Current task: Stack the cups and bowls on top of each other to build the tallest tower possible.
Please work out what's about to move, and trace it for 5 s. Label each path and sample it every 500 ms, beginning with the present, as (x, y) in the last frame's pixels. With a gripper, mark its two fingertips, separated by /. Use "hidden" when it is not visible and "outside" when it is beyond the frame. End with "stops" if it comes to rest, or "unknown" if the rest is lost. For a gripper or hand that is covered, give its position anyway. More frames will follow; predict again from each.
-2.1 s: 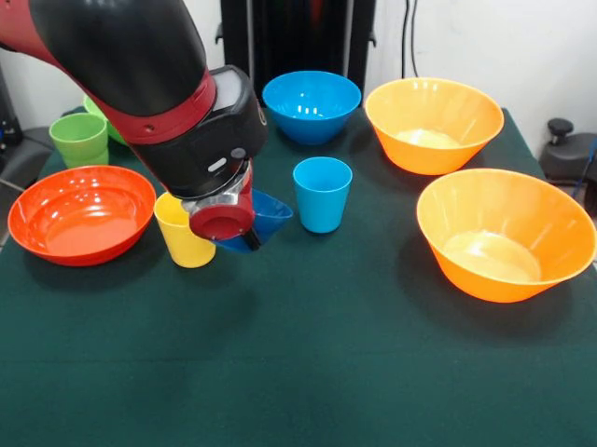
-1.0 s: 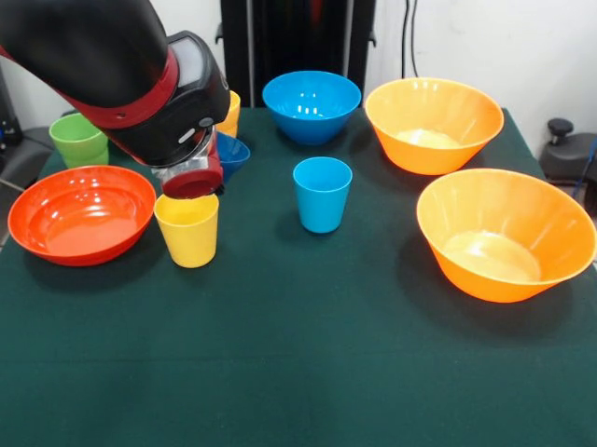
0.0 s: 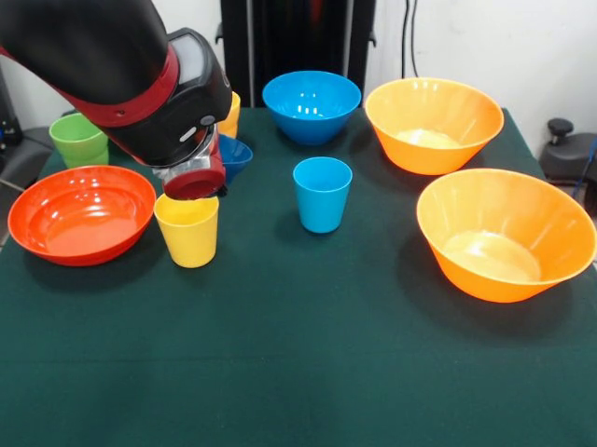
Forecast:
translucent dark blue bowl: (206, 164) (206, 158) (209, 150) (221, 142) (242, 134) (251, 130) (258, 134) (261, 135) (270, 135) (280, 136) (287, 136)
robot gripper: (222, 195)/(213, 178) (221, 187)/(212, 170) (225, 178)/(216, 161) (240, 170)/(231, 153) (263, 161)/(254, 144) (272, 157)/(263, 141) (277, 161)/(268, 144) (279, 162)/(270, 145) (288, 162)/(279, 145) (298, 163)/(289, 146) (307, 163)/(298, 146)

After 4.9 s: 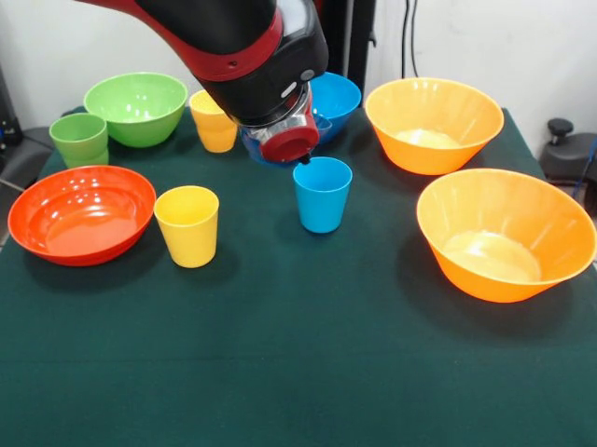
translucent dark blue bowl: (286, 136) (290, 137) (292, 137) (292, 137) (291, 136) (292, 136) (295, 136) (296, 136) (297, 136) (299, 136) (303, 136)
robot gripper: (306, 163)/(297, 146) (311, 163)/(301, 146) (312, 164)/(303, 147) (312, 164)/(303, 147) (311, 163)/(302, 146) (311, 162)/(302, 145) (314, 163)/(305, 146) (316, 163)/(307, 146) (317, 163)/(308, 146) (319, 163)/(310, 146) (324, 162)/(315, 145)

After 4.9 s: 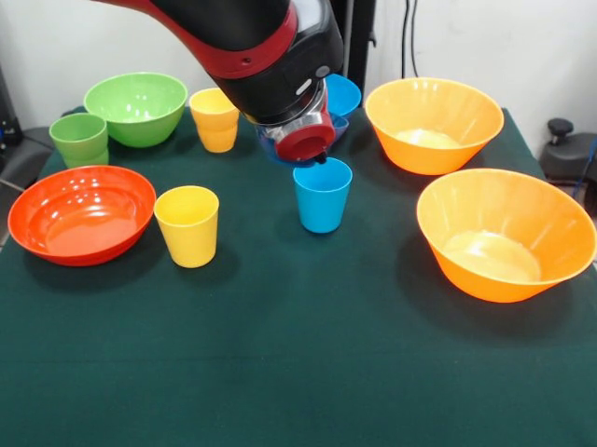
translucent dark blue bowl: (302, 136) (308, 136) (310, 138) (310, 139) (310, 140) (313, 140) (316, 139) (317, 139) (319, 139) (325, 141) (326, 143)
robot gripper: (323, 162)/(313, 145) (329, 162)/(320, 145) (332, 165)/(322, 148) (332, 168)/(323, 151) (332, 169)/(323, 152) (337, 168)/(327, 152) (341, 168)/(331, 151) (341, 168)/(332, 151) (343, 168)/(334, 151) (351, 170)/(341, 153) (351, 172)/(341, 156)

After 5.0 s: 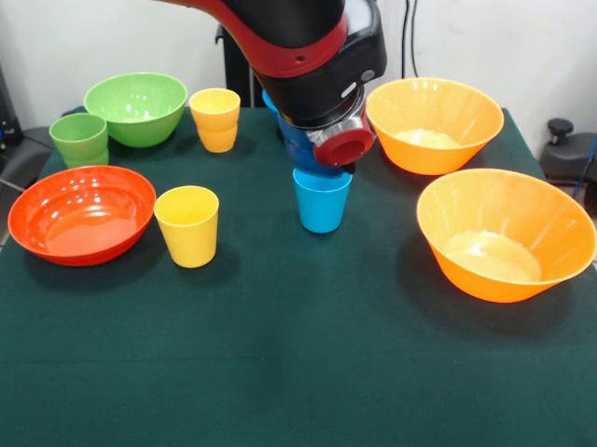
translucent dark blue bowl: (326, 143) (324, 145) (324, 144) (333, 140) (343, 137) stops
robot gripper: (351, 172)/(341, 156) (349, 173)/(340, 156) (349, 172)/(340, 156) (359, 169)/(350, 152) (372, 165)/(363, 148) stops

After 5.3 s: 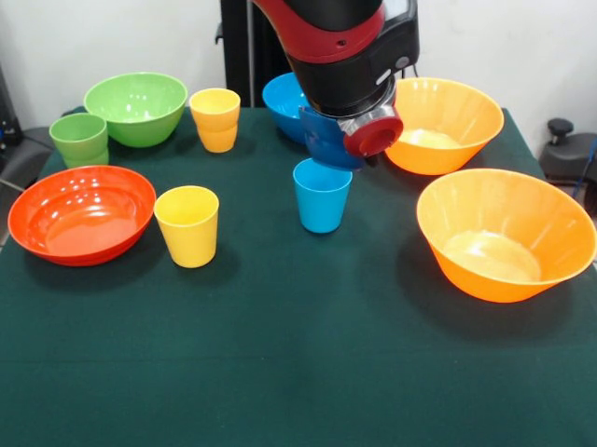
translucent dark blue bowl: (344, 138) (343, 139) (343, 139) (342, 139) (339, 139) (337, 142) (336, 144) (335, 145) (331, 149) (323, 153) (317, 153)
robot gripper: (372, 166)/(363, 149) (372, 166)/(363, 150) (372, 167)/(362, 150) (370, 167)/(360, 150) (367, 167)/(358, 151) (365, 171)/(355, 154) (364, 172)/(354, 156) (363, 173)/(353, 156) (360, 178)/(351, 161) (350, 183)/(340, 166) (341, 183)/(331, 166)

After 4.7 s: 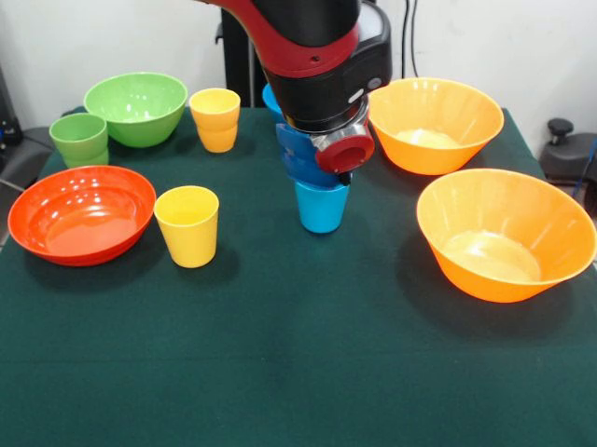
translucent dark blue bowl: (320, 154) (314, 153) (315, 153) (317, 156) (318, 159) (316, 161) (325, 163) (330, 164) (328, 165) (331, 165) (346, 167)
robot gripper: (345, 183)/(336, 167) (338, 183)/(328, 166) (338, 184)/(329, 167) (340, 185)/(331, 168) (342, 188)/(333, 171) (339, 189)/(330, 173) (349, 191)/(340, 175) (354, 193)/(344, 176) (350, 193)/(341, 176) (354, 193)/(344, 176) (370, 194)/(361, 178)

